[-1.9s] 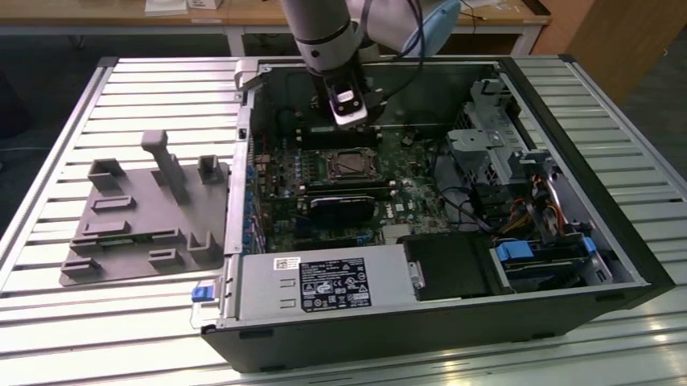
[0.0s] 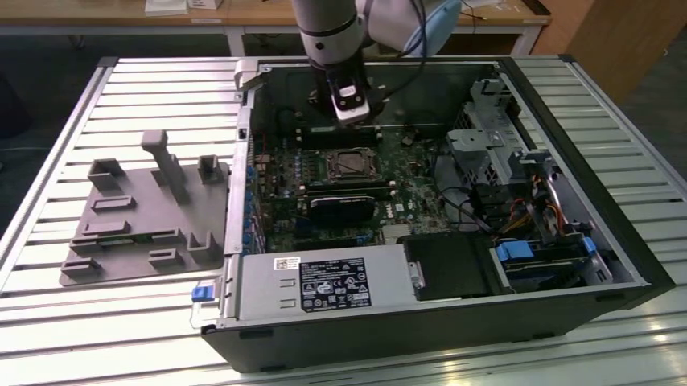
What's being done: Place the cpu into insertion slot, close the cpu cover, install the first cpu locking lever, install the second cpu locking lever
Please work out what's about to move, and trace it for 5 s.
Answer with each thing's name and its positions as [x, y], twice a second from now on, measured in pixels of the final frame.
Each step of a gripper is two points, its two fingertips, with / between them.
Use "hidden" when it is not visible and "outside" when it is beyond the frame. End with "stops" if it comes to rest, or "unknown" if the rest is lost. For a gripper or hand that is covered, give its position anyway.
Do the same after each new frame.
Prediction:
gripper: [354, 140]/[354, 140] [351, 142]/[351, 142] [351, 144]/[351, 144] [352, 148]/[352, 148] [353, 153]/[353, 153] stops

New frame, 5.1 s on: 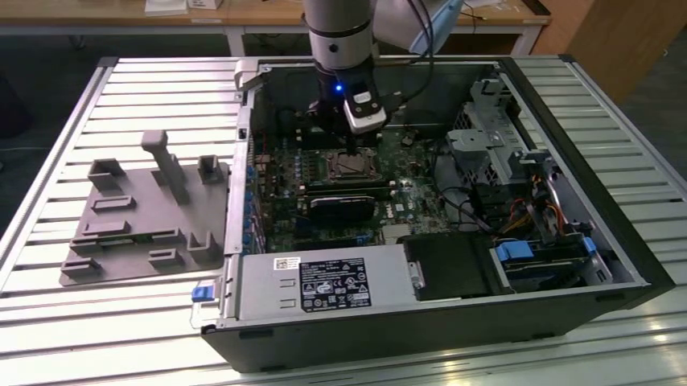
gripper: [354, 156]/[354, 156] [354, 154]/[354, 154] [354, 154]/[354, 154] [354, 155]/[354, 155] [354, 158]/[354, 157] [355, 160]/[355, 160] [356, 163]/[355, 163] [356, 165]/[356, 165] [356, 167]/[356, 167] stops

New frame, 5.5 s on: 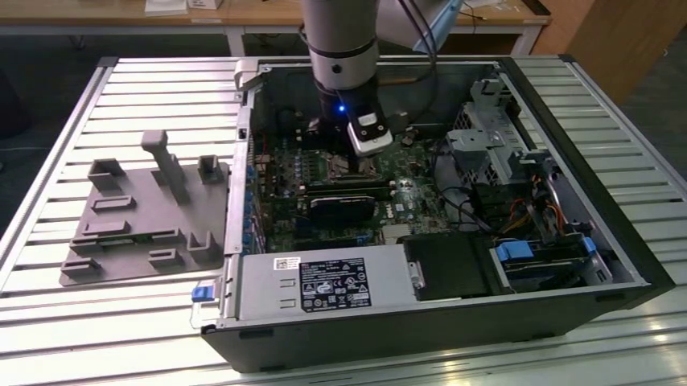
gripper: [355, 174]/[355, 174] [349, 176]/[349, 176] [346, 178]/[346, 178] [344, 181]/[344, 181] [342, 182]/[342, 182] [340, 180]/[340, 180] [339, 183]/[339, 183] [339, 183]/[338, 183] [336, 182]/[336, 182] stops

